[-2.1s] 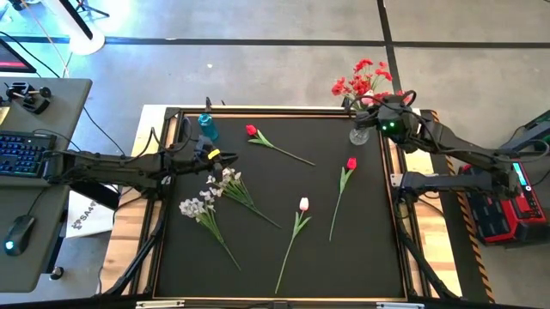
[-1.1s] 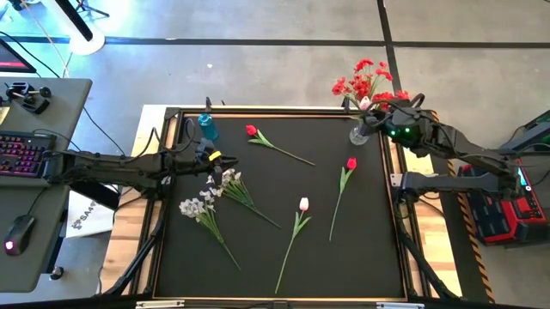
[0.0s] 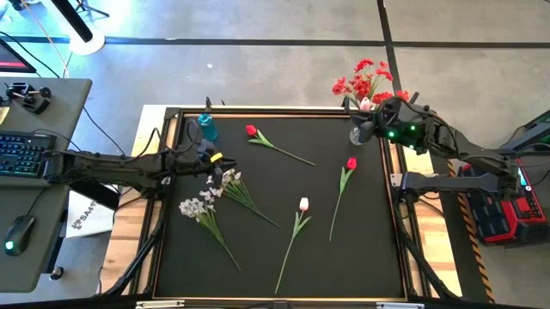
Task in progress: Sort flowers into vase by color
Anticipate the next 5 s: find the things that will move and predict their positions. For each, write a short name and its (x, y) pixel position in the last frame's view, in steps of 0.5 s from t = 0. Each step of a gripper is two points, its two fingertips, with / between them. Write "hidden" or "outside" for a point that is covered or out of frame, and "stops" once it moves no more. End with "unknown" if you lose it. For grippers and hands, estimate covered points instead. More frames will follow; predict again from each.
left gripper: (237, 160)/(237, 164) (237, 162)/(237, 166) (237, 162)/(237, 166) (236, 164)/(236, 168) (235, 166)/(235, 170) (235, 169)/(234, 172) (235, 171)/(234, 175) (235, 174)/(234, 178) stops
right gripper: (351, 117)/(353, 128) (347, 121)/(348, 131) (339, 128)/(337, 136) (322, 140)/(320, 148) (306, 152)/(303, 161) (292, 159)/(289, 168) (279, 158)/(279, 168) (267, 157)/(268, 167) (268, 148)/(271, 157) (270, 143)/(275, 152) (271, 162)/(275, 173)

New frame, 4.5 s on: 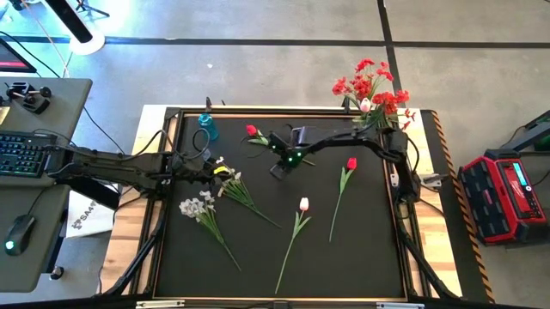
left gripper: (235, 175)/(234, 179) (235, 177)/(234, 180) (236, 181)/(236, 184) (239, 187)/(238, 191) (239, 189)/(239, 192) (233, 185)/(232, 190) (223, 178)/(221, 186) stops
right gripper: (270, 143)/(275, 152) (271, 162)/(275, 173) (274, 187)/(279, 198) (284, 215)/(293, 224) (291, 224)/(304, 230) (290, 219)/(306, 224) (291, 217)/(307, 221) (294, 217)/(307, 220) (296, 214)/(304, 216) (299, 210)/(303, 211) (298, 209)/(302, 209)

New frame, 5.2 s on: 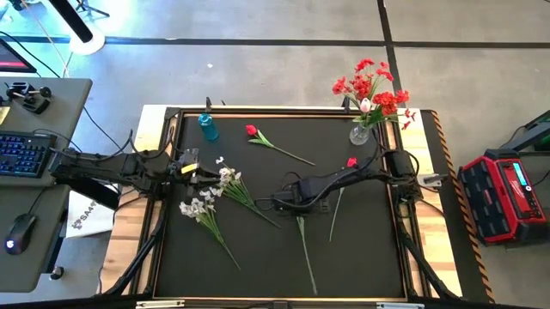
pale pink tulip: (303, 234) (302, 214) (315, 170) (329, 130) (351, 97) (369, 88) (370, 90) (365, 96) (366, 103) (366, 109) (365, 112)
left gripper: (223, 175)/(221, 182) (223, 173)/(222, 179) (226, 160)/(225, 167) (228, 150)/(228, 156) (228, 144)/(229, 150) stops
right gripper: (297, 209)/(302, 209) (298, 190)/(302, 190) (308, 157)/(313, 158) (324, 118)/(327, 121) (350, 86)/(353, 90) (369, 75)/(371, 79) (370, 78)/(372, 82) (364, 87)/(366, 91) (364, 98)/(366, 102) (363, 106)/(364, 110) (362, 109)/(365, 114)

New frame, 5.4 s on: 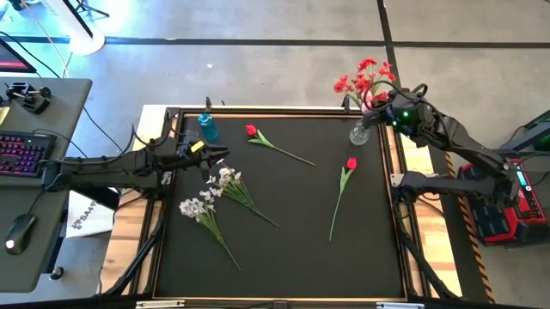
left gripper: (229, 147)/(230, 153) (224, 143)/(225, 148) (232, 144)/(234, 151) (238, 161)/(238, 170) (240, 176)/(235, 187) (247, 182)/(237, 196) (250, 189)/(239, 203) (250, 193)/(240, 205) (249, 194)/(241, 203) (247, 195)/(243, 200) (246, 192)/(244, 195)
right gripper: (363, 111)/(367, 118) (376, 90)/(380, 110) (377, 83)/(383, 90) (372, 86)/(378, 82) (361, 99)/(365, 92) (353, 126)/(354, 117) (353, 139)/(354, 130) (353, 139)/(355, 130) (350, 137)/(353, 128) (347, 136)/(351, 127) (345, 135)/(349, 127)

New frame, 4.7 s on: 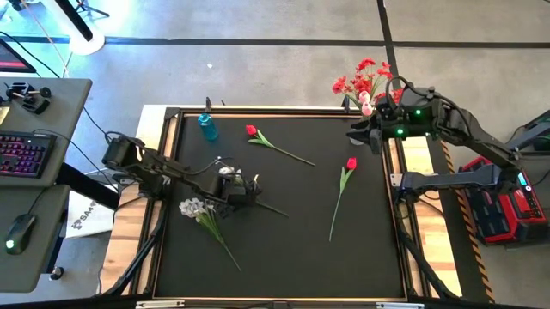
white flower bunch: (242, 191) (243, 185) (243, 185) (252, 183) (252, 165) (230, 120) (205, 73) (210, 71) (197, 80) (193, 84) (193, 87)
left gripper: (246, 196)/(243, 199) (247, 189)/(244, 192) (247, 190)/(244, 193) (254, 185)/(251, 187) (255, 169)/(251, 170) (234, 131)/(232, 133) (208, 90)/(210, 94) (211, 82)/(213, 85) (200, 86)/(202, 89) (195, 90)/(198, 94) (194, 93)/(196, 97)
right gripper: (345, 135)/(350, 126) (345, 136)/(349, 127) (345, 137)/(349, 128) (345, 139)/(349, 129) (345, 137)/(348, 128) (341, 128)/(345, 118) (336, 115)/(343, 104) (338, 104)/(345, 95) (340, 96)/(348, 87) stops

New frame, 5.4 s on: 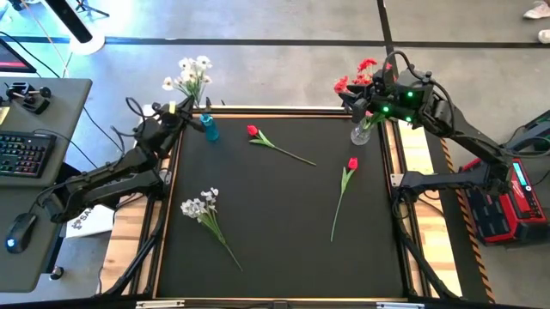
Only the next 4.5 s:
white flower bunch: (192, 88) (196, 95) stops
left gripper: (192, 96)/(195, 100) (196, 105)/(199, 109) (197, 111)/(202, 116) (192, 111)/(202, 121) (199, 130)/(209, 142) (212, 169)/(207, 184) (218, 195)/(207, 209) (221, 217)/(208, 230) (219, 222)/(211, 229) (217, 225)/(213, 228)
right gripper: (337, 94)/(345, 86) (336, 95)/(345, 87) (336, 98)/(344, 91) (335, 103)/(343, 96) (335, 106)/(342, 100) (348, 98)/(354, 90) (350, 102)/(355, 93) (349, 109)/(355, 99) stops

